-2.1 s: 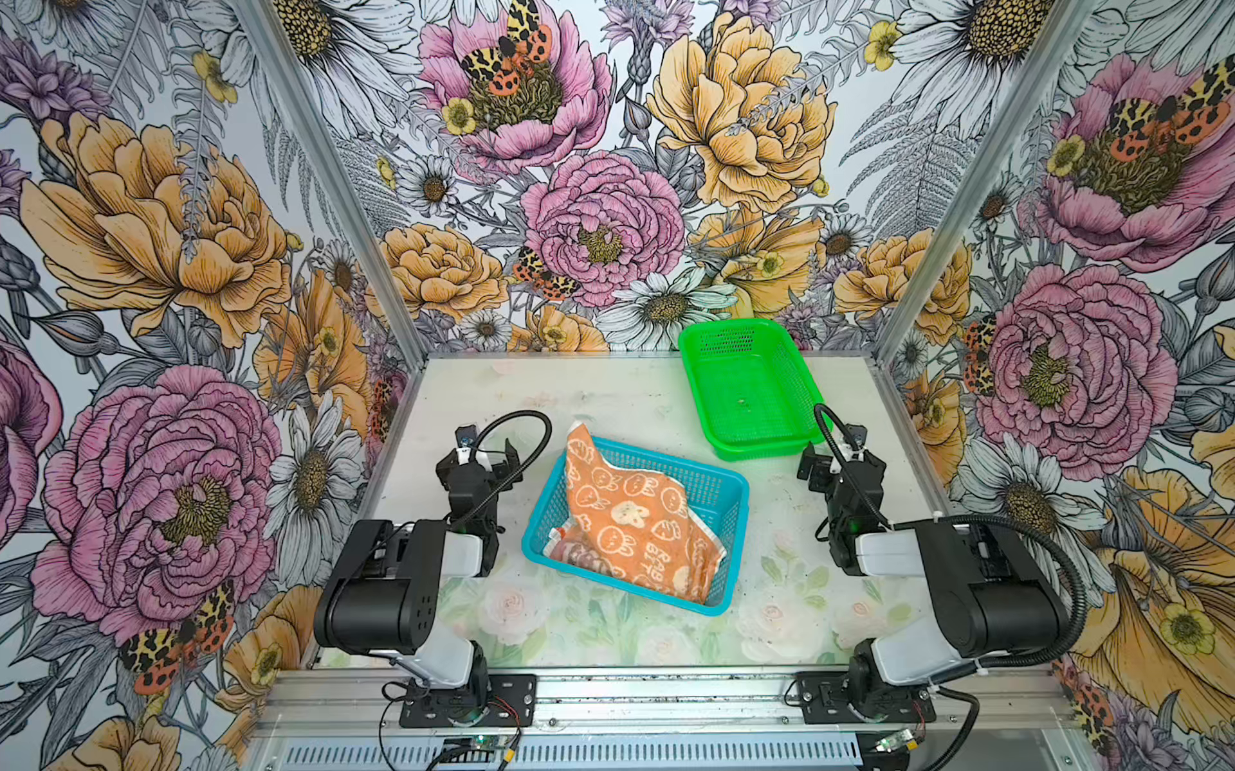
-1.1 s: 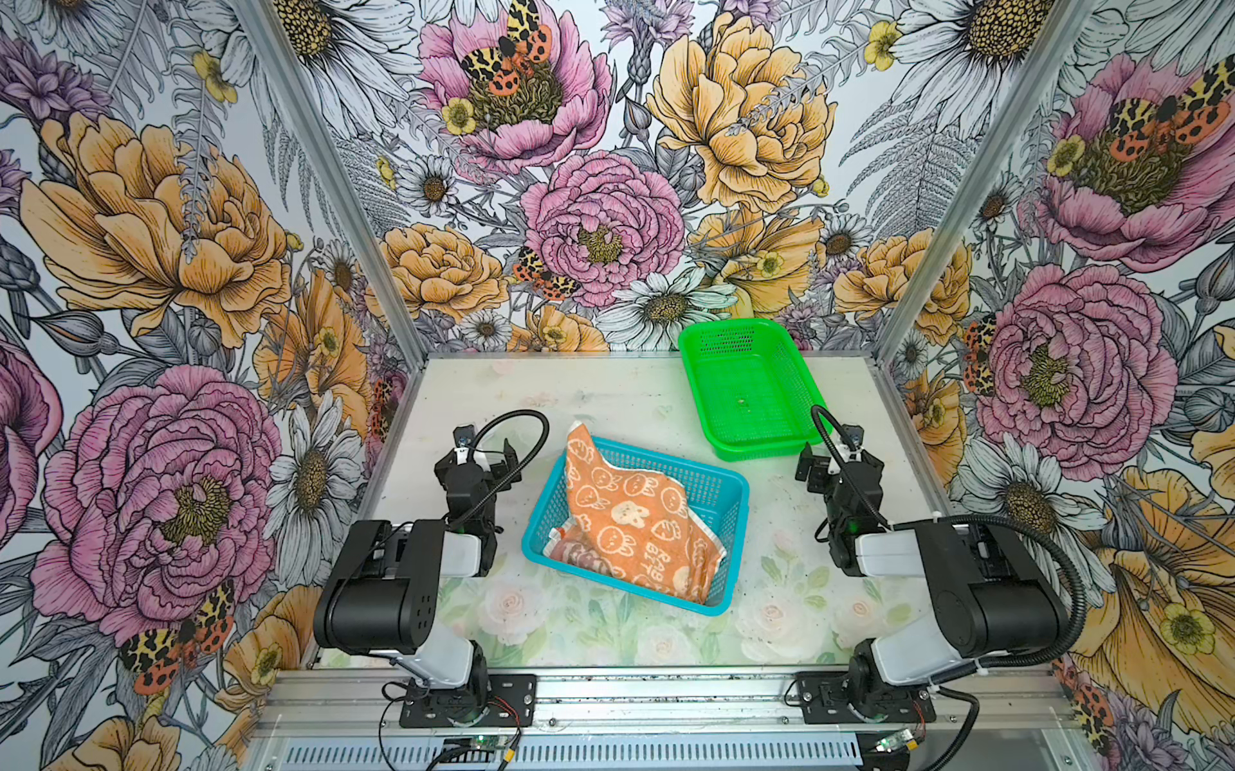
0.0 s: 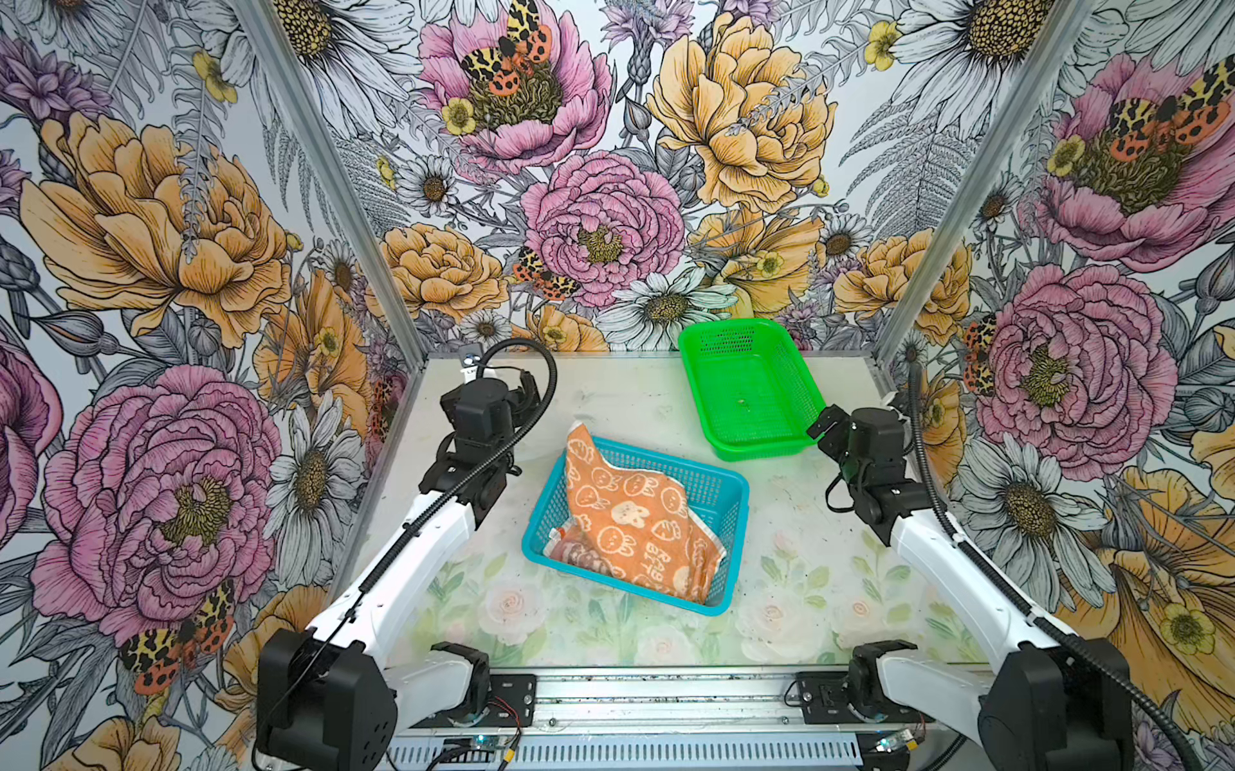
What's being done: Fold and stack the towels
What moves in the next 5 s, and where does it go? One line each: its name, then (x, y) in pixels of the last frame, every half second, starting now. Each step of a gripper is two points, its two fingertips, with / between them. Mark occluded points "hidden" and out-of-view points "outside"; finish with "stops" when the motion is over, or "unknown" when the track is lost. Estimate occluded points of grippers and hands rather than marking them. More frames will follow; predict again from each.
green plastic basket: (753, 387) (753, 388) (738, 396) (699, 407) (655, 403) (612, 398) (592, 397) (583, 397) (583, 397) (573, 395) (543, 384)
left gripper: (469, 387)/(529, 376) (590, 415)/(615, 434) (599, 429)/(624, 445) (593, 428)/(616, 446) (580, 415)/(598, 440) (567, 403)/(579, 434) (596, 380)/(604, 412) (640, 364)/(643, 396) (704, 389)/(700, 418) (674, 401)/(670, 419) (640, 399)/(636, 410)
right gripper: (810, 430)/(837, 407) (765, 445)/(786, 424) (768, 446)/(782, 432) (763, 441)/(770, 433) (723, 419)/(728, 410) (683, 396)/(685, 387) (705, 378)/(713, 359) (750, 374)/(764, 346) (812, 430)/(830, 401) (802, 441)/(821, 412) (780, 440)/(798, 412)

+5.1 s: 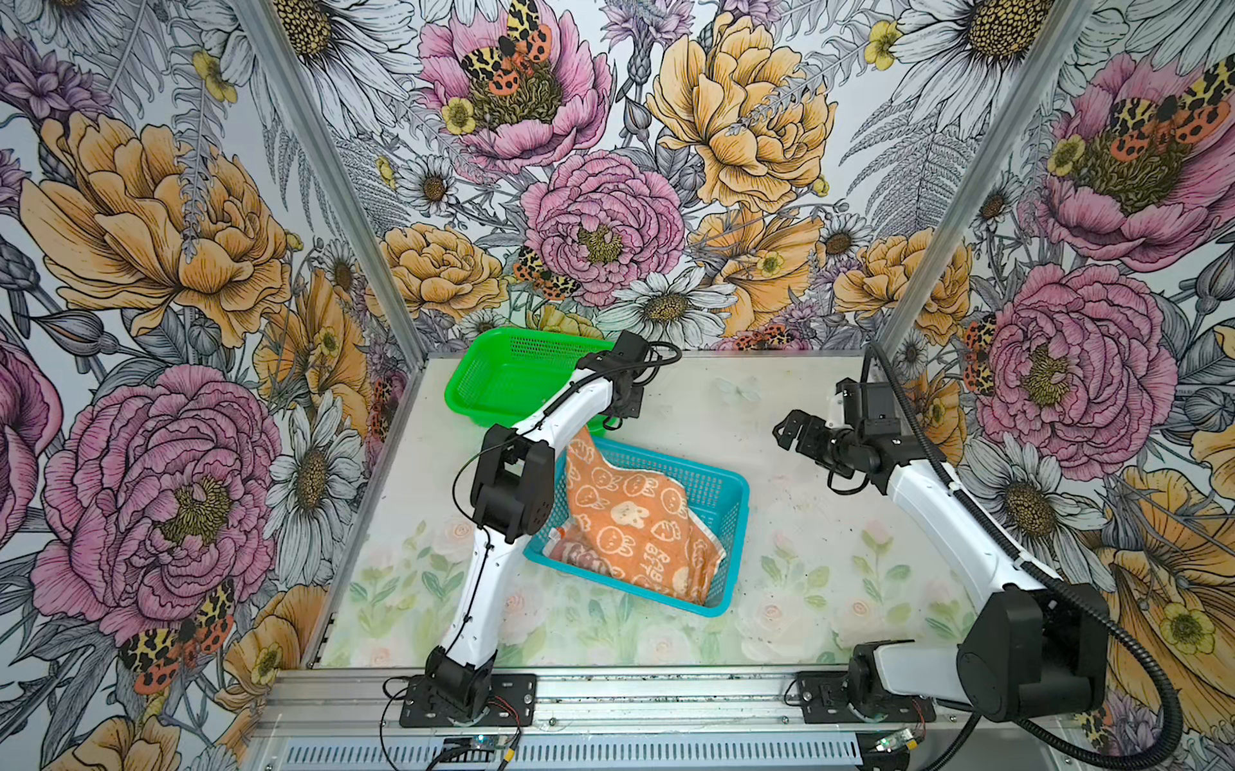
green plastic basket: (536, 382) (482, 391) (456, 397) stops
blue plastic basket: (637, 524) (637, 524) (637, 524) (637, 524) (637, 524) (636, 516) (671, 483) (720, 445) (721, 445) (764, 438) (825, 433)
orange patterned towel: (637, 522) (637, 522) (637, 522) (637, 522) (637, 522) (634, 515) (666, 483) (711, 445) (714, 445) (755, 437) (815, 430)
left gripper: (633, 399)/(629, 409) (583, 395)/(579, 403) (559, 389)/(555, 399) (574, 376)/(573, 398) (579, 362)/(582, 395) (570, 374)/(581, 408) (581, 382)/(594, 414) (591, 378)/(604, 409) (557, 381)/(573, 410) (582, 390)/(596, 419) (630, 389)/(641, 418)
right gripper: (776, 439)/(793, 412) (737, 434)/(753, 405) (717, 440)/(731, 411) (696, 461)/(697, 430) (672, 482)/(664, 454) (671, 481)/(662, 465) (704, 460)/(698, 447) (719, 442)/(714, 426) (639, 462)/(633, 435) (684, 456)/(678, 435) (742, 445)/(736, 426)

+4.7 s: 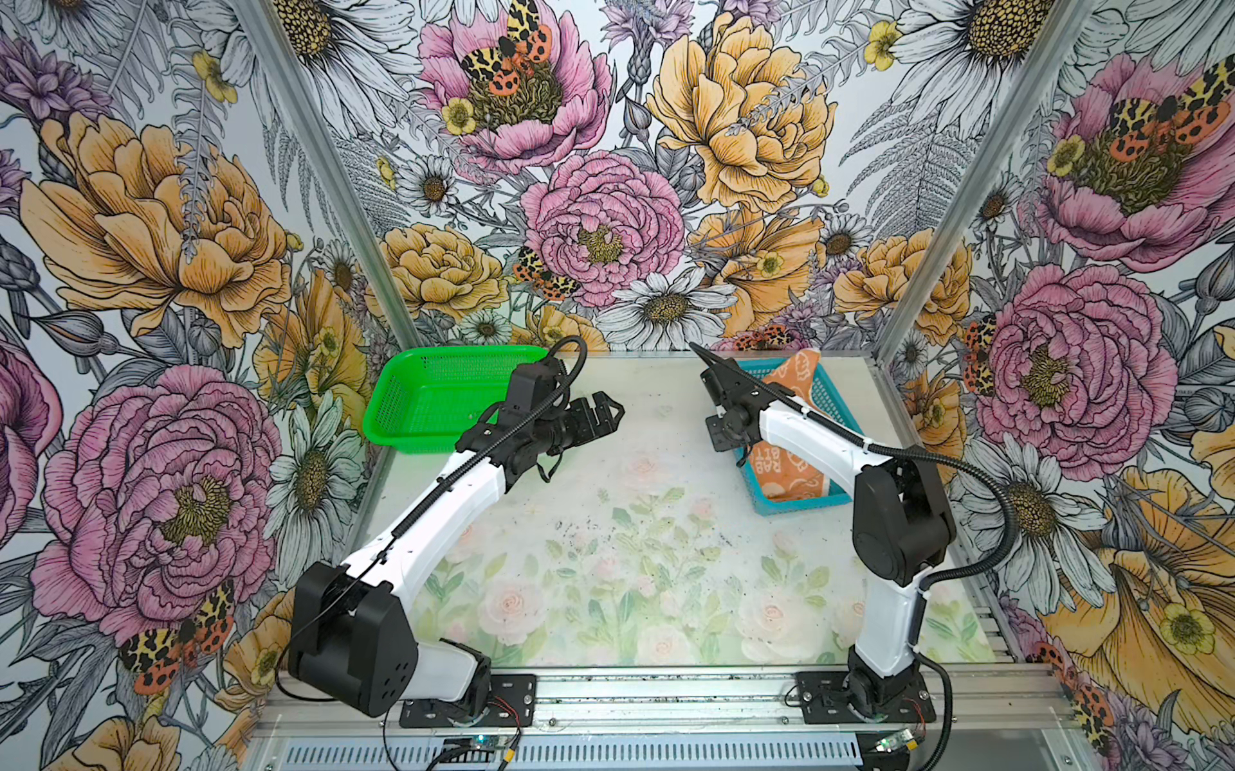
blue plastic basket: (797, 434) (849, 432) (865, 433) stops
orange patterned towel: (787, 432) (839, 428) (852, 428) (857, 428) (857, 428) (848, 421) (836, 410) (760, 393) (672, 435) (662, 454) (660, 455)
left gripper: (608, 393)/(621, 422) (648, 385)/(658, 414) (660, 385)/(670, 416) (693, 377)/(700, 410) (735, 397)/(736, 430) (744, 403)/(742, 437) (737, 391)/(736, 427) (710, 393)/(704, 434) (655, 408)/(652, 451) (625, 429)/(628, 468) (631, 433)/(635, 470)
right gripper: (718, 447)/(712, 428) (762, 443)/(756, 424) (777, 442)/(771, 420) (830, 415)/(832, 387) (857, 420)/(865, 397) (850, 410)/(856, 394) (839, 377)/(844, 366) (766, 344)/(769, 336) (690, 386)/(690, 377) (676, 420)/(678, 394) (669, 474)/(669, 447)

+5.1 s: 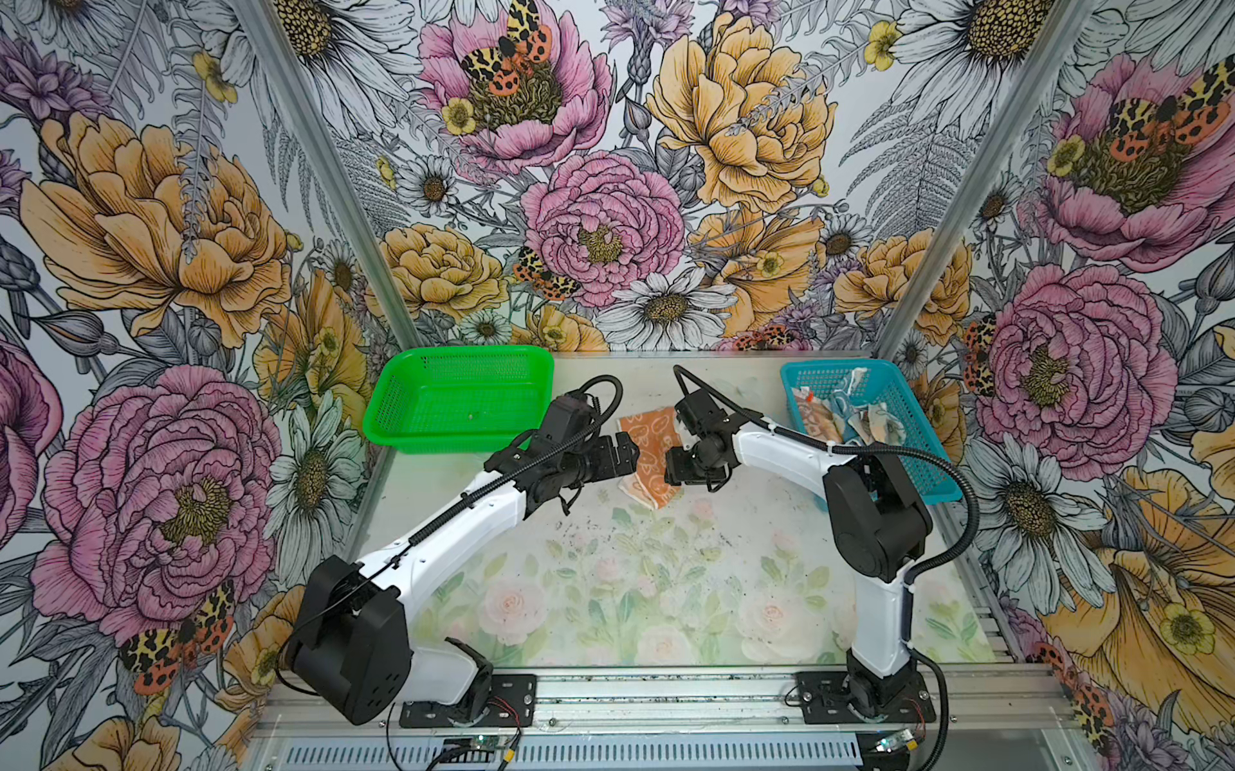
orange patterned towel: (660, 455) (659, 449) (659, 443) (658, 438) (655, 438) (654, 438) (654, 438) (658, 436) (672, 431) stops
left gripper: (633, 434)/(637, 470) (628, 436)/(633, 472) (623, 438)/(628, 473) (618, 439)/(624, 473) (609, 434)/(618, 467) (608, 435)/(618, 468) (612, 440)/(621, 474) (627, 448)/(632, 483) (655, 453)/(656, 487) (671, 453)/(671, 486) (670, 456)/(669, 489)
right gripper: (668, 482)/(668, 455) (659, 459)/(661, 433) (651, 436)/(655, 411) (646, 428)/(650, 403) (656, 478)/(650, 452) (663, 494)/(653, 470) (668, 487)/(659, 465) (687, 471)/(676, 448) (720, 453)/(713, 427) (736, 459)/(730, 430) (730, 462)/(723, 433)

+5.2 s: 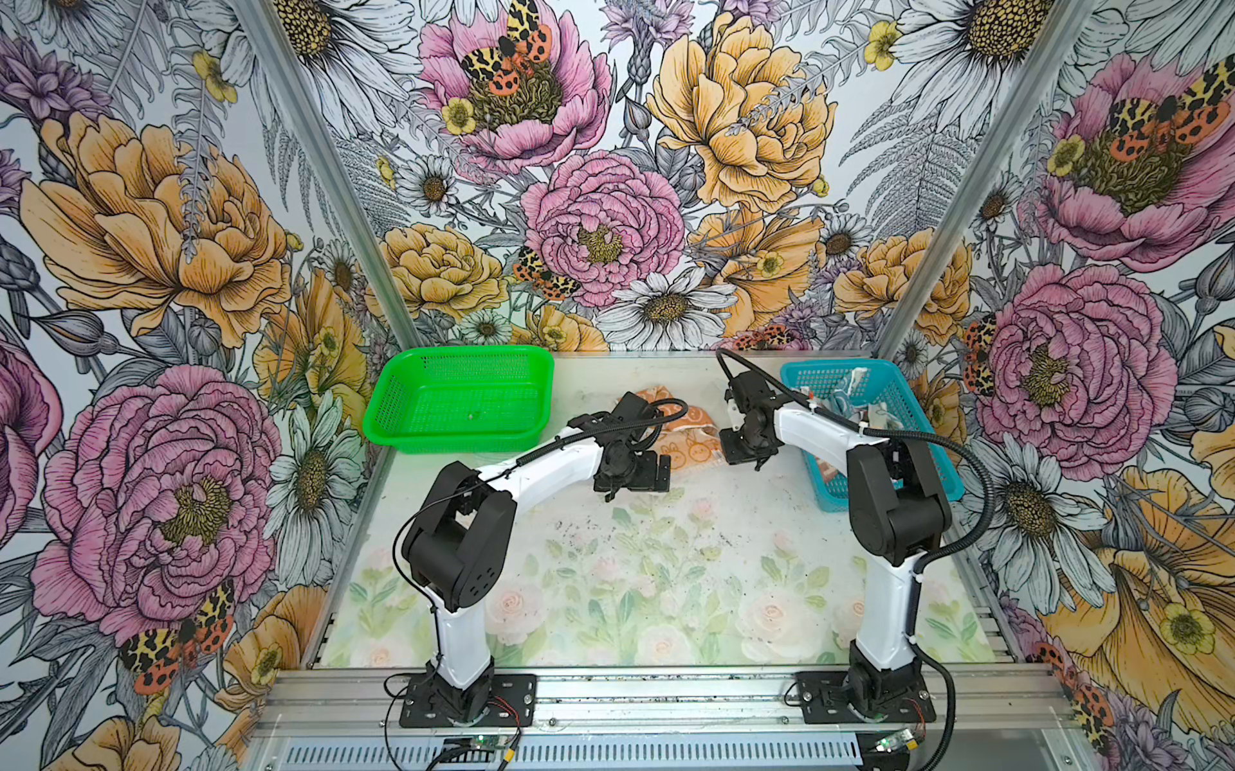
orange patterned towel: (671, 430) (671, 430) (671, 430) (671, 430) (671, 430) (671, 430) (671, 430) (671, 429) (666, 409) (673, 417) (688, 451)
left gripper: (670, 457)/(668, 490) (670, 462)/(666, 495) (669, 464)/(665, 497) (668, 468)/(664, 501) (668, 465)/(663, 496) (666, 461)/(660, 490) (663, 467)/(658, 493) (661, 474)/(658, 484) (637, 389)/(636, 396) (612, 343)/(612, 351) (597, 360)/(597, 367)
right gripper: (728, 463)/(720, 434) (728, 463)/(720, 434) (728, 462)/(720, 433) (729, 458)/(722, 428) (729, 458)/(722, 427) (727, 460)/(723, 428) (726, 458)/(722, 427) (726, 451)/(723, 428) (733, 406)/(733, 398) (767, 381)/(767, 374) (807, 379)/(809, 372)

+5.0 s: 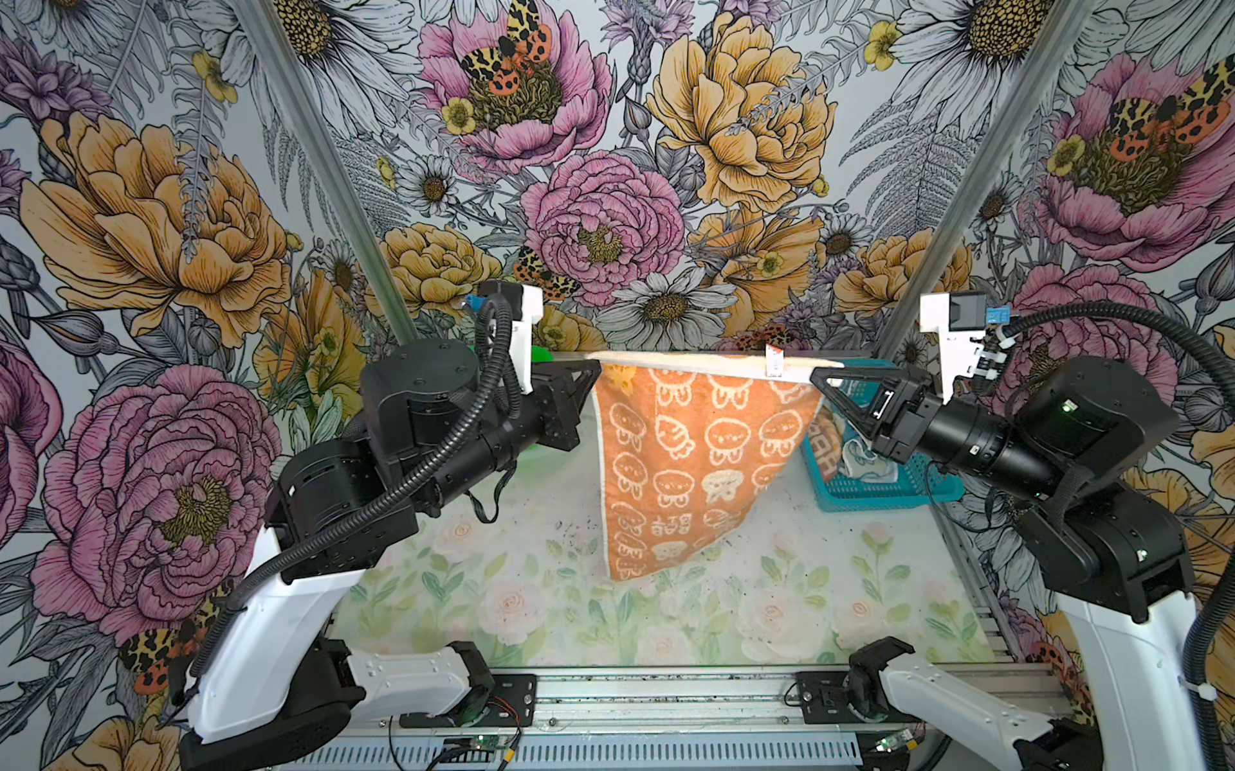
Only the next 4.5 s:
orange patterned towel: (691, 449) (650, 474) (659, 451) (658, 457) (658, 478) stops
left gripper: (596, 360)/(596, 368) (602, 347)/(602, 355) (615, 355)/(615, 362) (612, 385)/(612, 392) (605, 464)/(605, 470) (605, 501)/(605, 507) (609, 506)/(609, 511) (607, 512)/(607, 518) (606, 525)/(606, 531) (607, 527)/(607, 534)
right gripper: (812, 380)/(814, 372) (731, 372)/(731, 366) (719, 376)/(719, 371) (715, 402)/(715, 396) (710, 478)/(710, 472) (712, 509)/(712, 503) (715, 512)/(715, 506) (713, 519)/(713, 513) (711, 532)/(711, 526) (712, 536)/(713, 528)

